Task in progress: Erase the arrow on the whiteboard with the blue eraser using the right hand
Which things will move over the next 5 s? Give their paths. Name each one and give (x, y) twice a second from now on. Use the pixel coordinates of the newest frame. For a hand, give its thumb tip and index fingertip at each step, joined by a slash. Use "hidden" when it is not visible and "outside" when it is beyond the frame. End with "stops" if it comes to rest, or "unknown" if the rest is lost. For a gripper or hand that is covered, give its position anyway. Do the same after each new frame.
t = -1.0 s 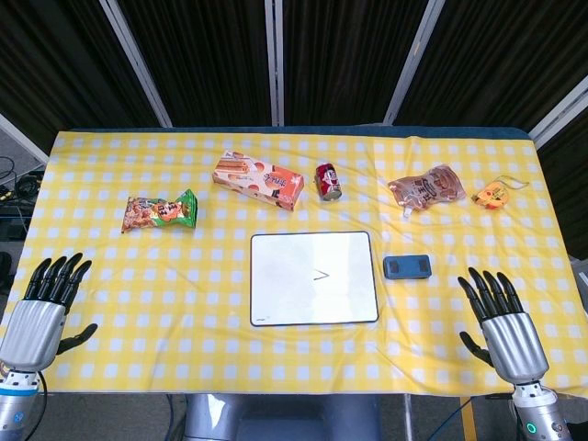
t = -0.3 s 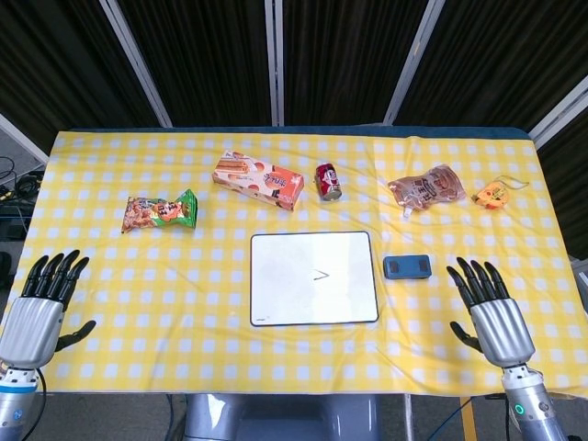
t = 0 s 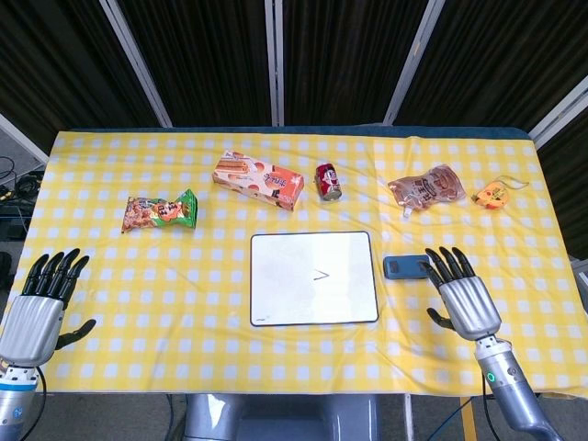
blue eraser: (407, 267) (407, 267) (407, 267) (407, 267) (402, 266) (388, 263) (343, 275) (303, 286) (290, 286) (318, 271) (344, 266)
left robot hand: (95, 321)/(88, 256) (96, 319)/(88, 255) (96, 316)/(88, 252) (97, 316)/(90, 252) (98, 317)/(91, 253) (98, 317)/(90, 253) (97, 316)/(88, 251) (96, 315)/(86, 249) (92, 311)/(82, 246) (95, 312)/(84, 247) (96, 313)/(88, 248)
right robot hand: (428, 309)/(421, 262) (409, 289)/(400, 246) (403, 282)/(397, 246) (408, 281)/(404, 250) (406, 279)/(403, 251) (392, 276)/(391, 249) (349, 288)/(345, 260) (311, 298)/(304, 271) (298, 298)/(291, 271) (323, 284)/(320, 257) (348, 279)/(345, 253)

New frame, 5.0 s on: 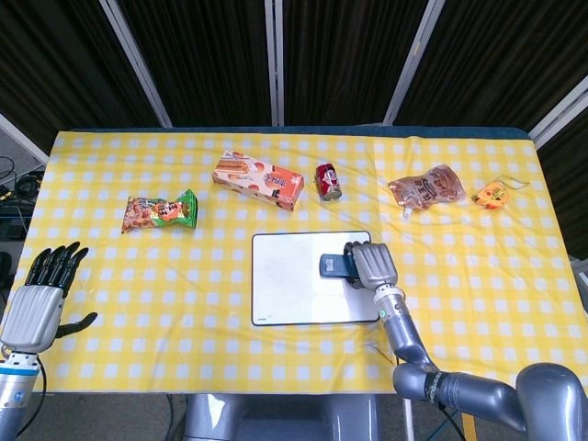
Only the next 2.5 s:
blue eraser: (344, 266) (311, 290) (310, 288) (349, 266) (379, 257) (400, 264)
right robot hand: (348, 279)/(345, 253) (317, 302)/(312, 276) (317, 300)/(312, 274) (354, 279)/(351, 252) (384, 271)/(382, 243) (404, 277)/(403, 250)

